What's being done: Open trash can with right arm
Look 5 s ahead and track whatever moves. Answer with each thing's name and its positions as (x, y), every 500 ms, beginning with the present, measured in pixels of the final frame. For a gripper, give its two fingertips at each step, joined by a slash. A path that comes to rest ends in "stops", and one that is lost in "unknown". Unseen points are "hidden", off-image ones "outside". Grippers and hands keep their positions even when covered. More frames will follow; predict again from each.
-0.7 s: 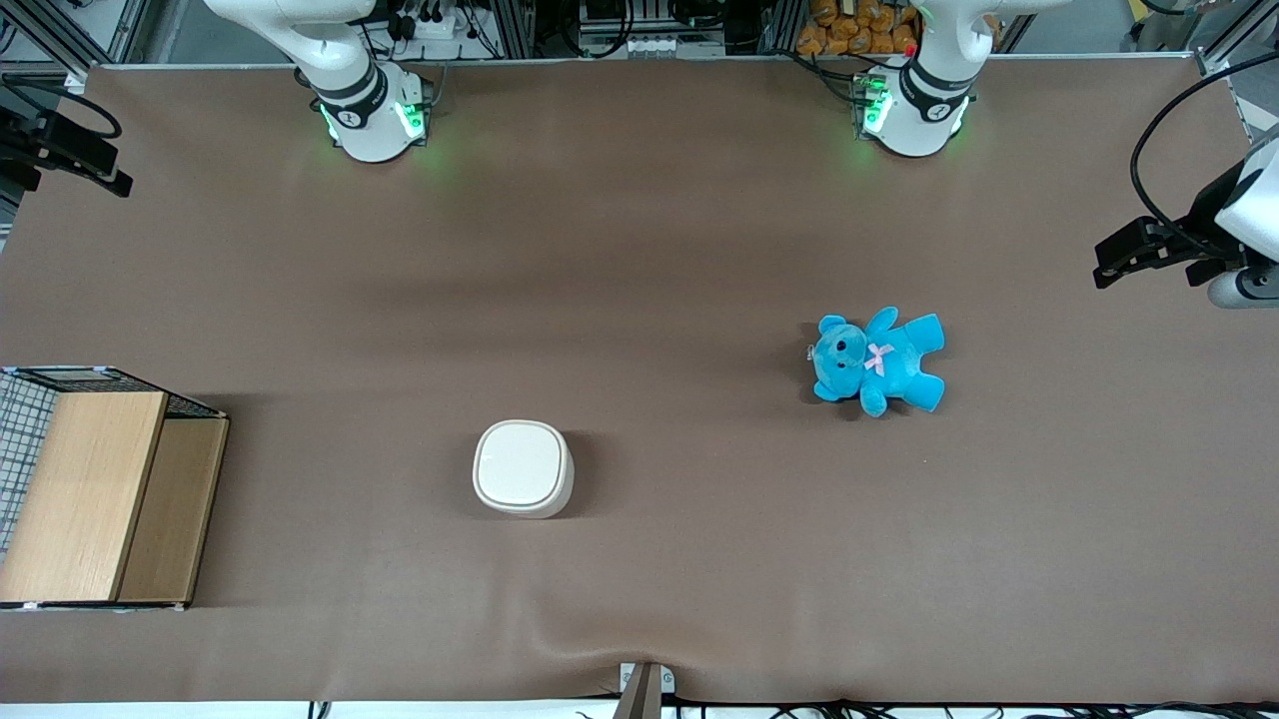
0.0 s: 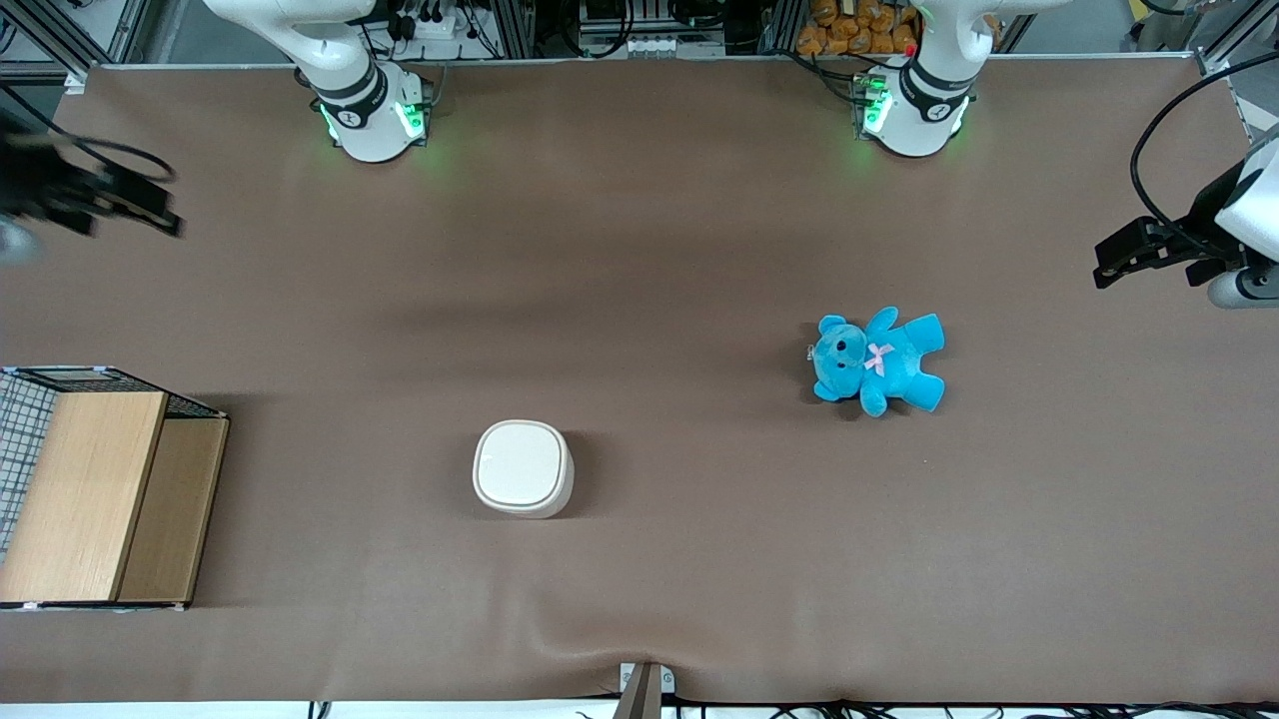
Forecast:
gripper: (93, 223)/(174, 225) (267, 324)/(319, 319) (427, 399)/(428, 399) (473, 446)/(473, 445) (507, 442)/(508, 442) (509, 443)/(510, 443) (506, 443)/(507, 443) (443, 430)/(476, 428) (280, 414)/(349, 424) (148, 347)/(222, 355) (40, 271)/(118, 278)

